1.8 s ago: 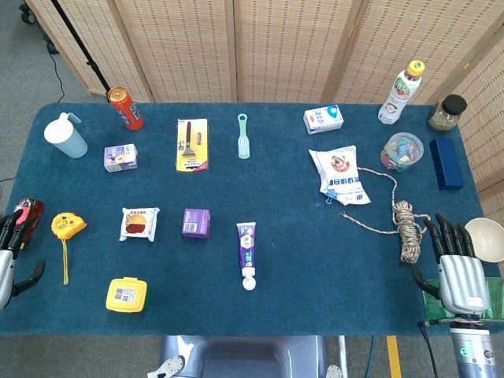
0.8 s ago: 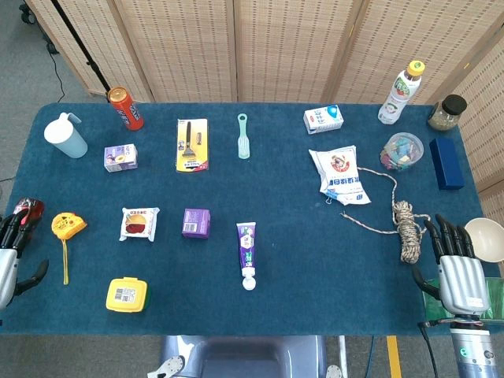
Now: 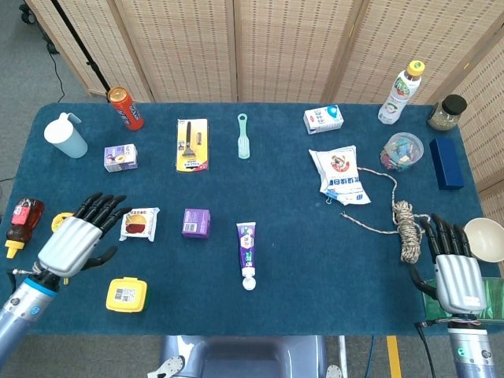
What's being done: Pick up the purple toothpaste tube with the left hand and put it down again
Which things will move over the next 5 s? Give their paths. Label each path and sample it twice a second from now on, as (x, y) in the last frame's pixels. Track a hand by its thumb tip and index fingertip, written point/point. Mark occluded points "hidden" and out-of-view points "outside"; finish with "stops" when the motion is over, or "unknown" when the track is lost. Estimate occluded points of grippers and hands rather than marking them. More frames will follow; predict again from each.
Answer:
purple toothpaste tube: (247, 253) (247, 253) (247, 253) (247, 253) (247, 253) (247, 253) (247, 253) (246, 252) (234, 248) (223, 246) (228, 242)
left robot hand: (115, 248)/(131, 209) (166, 257)/(193, 227) (194, 260)/(221, 236) (216, 261)/(241, 244) (235, 261)/(258, 250) (241, 261)/(264, 249) (241, 261)/(263, 249) (238, 257)/(257, 246) (227, 251)/(246, 241) (219, 249)/(240, 237) (227, 246)/(254, 230)
right robot hand: (411, 267)/(423, 220) (413, 269)/(424, 220) (413, 269)/(424, 221) (418, 271)/(431, 223) (423, 273)/(436, 224) (426, 274)/(440, 226) (427, 275)/(440, 226) (426, 275)/(440, 226) stops

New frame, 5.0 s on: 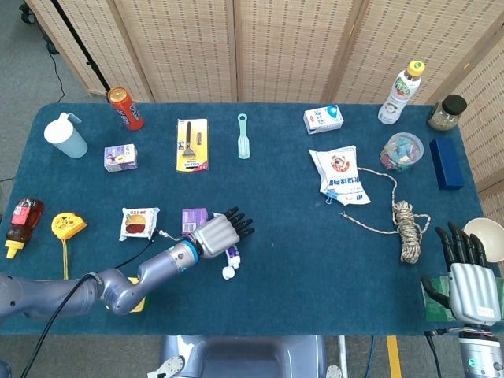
purple toothpaste tube: (228, 242) (240, 239) (243, 239) (243, 239) (245, 238) (245, 238) (244, 238) (242, 237) (239, 237) (236, 236) (237, 228)
left robot hand: (227, 246)/(254, 230) (230, 246)/(257, 228) (234, 249)/(261, 232) (241, 253)/(264, 236) (251, 260)/(276, 241) (246, 257)/(268, 240) (243, 256)/(262, 241) (241, 255)/(258, 241) (241, 253)/(256, 240) (242, 249)/(255, 237) (244, 241)/(256, 229)

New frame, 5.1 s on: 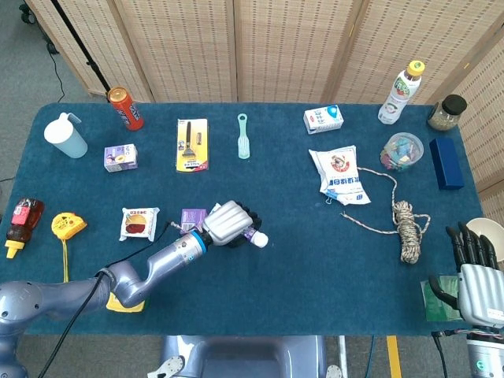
purple toothpaste tube: (238, 226) (224, 216) (217, 207) (221, 200) (235, 197) (246, 198) stops
left robot hand: (245, 239)/(257, 227) (235, 229)/(247, 218) (227, 222)/(241, 211) (232, 214)/(246, 203) (246, 211)/(260, 200) (257, 214)/(271, 203) (262, 215)/(276, 203) (263, 215)/(277, 203) (262, 215)/(276, 203) stops
right robot hand: (432, 277)/(447, 227) (413, 265)/(425, 217) (371, 256)/(369, 221) (328, 252)/(320, 220) (306, 249)/(297, 217) (294, 248)/(284, 215) (286, 249)/(274, 217) (284, 249)/(272, 217) (283, 249)/(271, 218) stops

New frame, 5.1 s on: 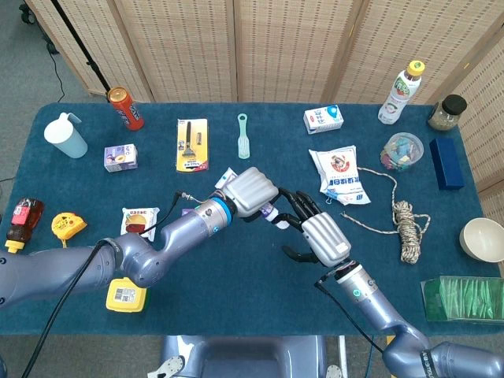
purple toothpaste tube: (250, 197) (247, 195) (239, 195) (232, 193) (225, 190) (225, 187) (232, 186) (247, 188) (265, 196) (276, 201) (283, 201)
left robot hand: (259, 213)/(273, 201) (259, 209)/(272, 195) (251, 210)/(264, 198) (243, 206)/(255, 192) (235, 202)/(247, 187) (235, 198)/(246, 183) (242, 195)/(251, 182) (258, 199)/(268, 185) (278, 206)/(287, 192) (289, 211)/(298, 195) (297, 210)/(306, 195)
right robot hand: (283, 246)/(272, 222) (283, 254)/(271, 226) (289, 250)/(278, 220) (303, 240)/(294, 204) (315, 233)/(313, 184) (317, 226)/(331, 172) (356, 206)/(341, 169) (368, 192)/(345, 164) (362, 187)/(336, 163) (361, 183)/(342, 159) (369, 179)/(347, 148)

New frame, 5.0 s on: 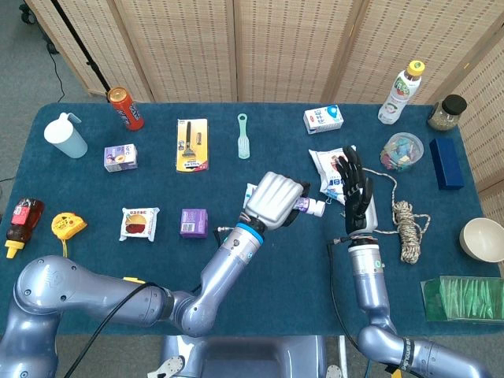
purple toothpaste tube: (283, 201) (284, 202) (275, 200) (273, 201) (272, 201) (272, 201) (273, 201) stops
left robot hand: (297, 210)/(306, 195) (298, 212)/(306, 196) (287, 209)/(296, 194) (286, 209)/(294, 194) (285, 210)/(293, 195) (286, 210)/(294, 195) (287, 210)/(294, 194) (288, 210)/(295, 194) stops
right robot hand: (369, 179)/(347, 148) (366, 178)/(344, 147) (352, 176)/(332, 147) (344, 175)/(325, 146) (338, 174)/(318, 145) (336, 174)/(316, 145) (338, 173)/(317, 145) (342, 172)/(318, 144) (346, 171)/(320, 144) (347, 170)/(321, 143) (349, 169)/(323, 142)

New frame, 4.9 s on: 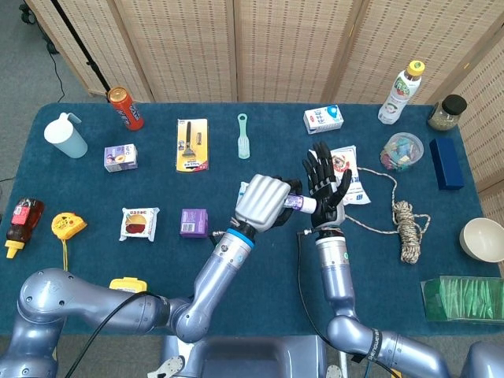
purple toothpaste tube: (276, 199) (276, 200) (276, 201) (275, 202) (270, 202) (259, 201) (247, 208) (276, 253) (281, 261) stops
left robot hand: (291, 209)/(298, 194) (291, 209)/(298, 194) (291, 210)/(298, 194) (291, 211)/(298, 195) (285, 212)/(293, 195) (272, 212)/(281, 197) (260, 220)/(270, 207) (251, 217)/(270, 191) (222, 204)/(241, 174) (166, 196)/(180, 169) (109, 203)/(118, 183)
right robot hand: (349, 169)/(323, 142) (351, 169)/(324, 141) (353, 169)/(324, 142) (350, 169)/(323, 142) (349, 169)/(324, 140) (361, 168)/(339, 140) (366, 169)/(346, 141) (375, 169)/(358, 140) (375, 171)/(368, 139) (355, 186)/(375, 144) (351, 205)/(383, 150)

